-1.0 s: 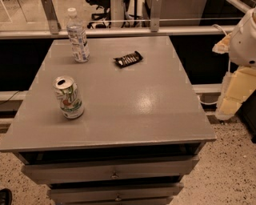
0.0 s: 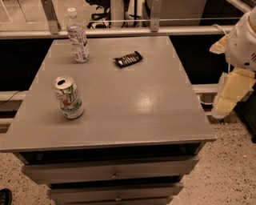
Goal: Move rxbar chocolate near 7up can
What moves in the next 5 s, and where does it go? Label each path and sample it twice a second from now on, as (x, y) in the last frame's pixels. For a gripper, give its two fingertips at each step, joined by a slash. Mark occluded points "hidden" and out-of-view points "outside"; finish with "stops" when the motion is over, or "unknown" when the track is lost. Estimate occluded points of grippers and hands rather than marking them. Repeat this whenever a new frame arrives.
robot gripper: (218, 116)/(211, 50) (200, 100)/(199, 43) (183, 85)/(188, 37) (168, 71)/(177, 33) (156, 60)/(170, 32) (141, 60)/(159, 35) (131, 66)/(149, 42) (126, 66)/(141, 48) (129, 59)/(136, 52) (133, 54)/(136, 49) (137, 50)/(136, 46)

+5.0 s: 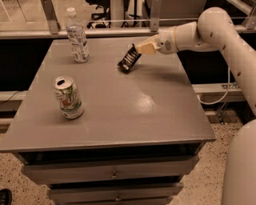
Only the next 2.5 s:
black rxbar chocolate bar: (130, 59) (118, 68) (108, 80) (100, 92) (99, 98) (99, 98)
robot gripper: (137, 50)/(136, 46) (125, 58)/(124, 55) (115, 68)/(114, 64) (105, 79)/(103, 75) (98, 86)/(100, 76) (112, 90)/(115, 67)

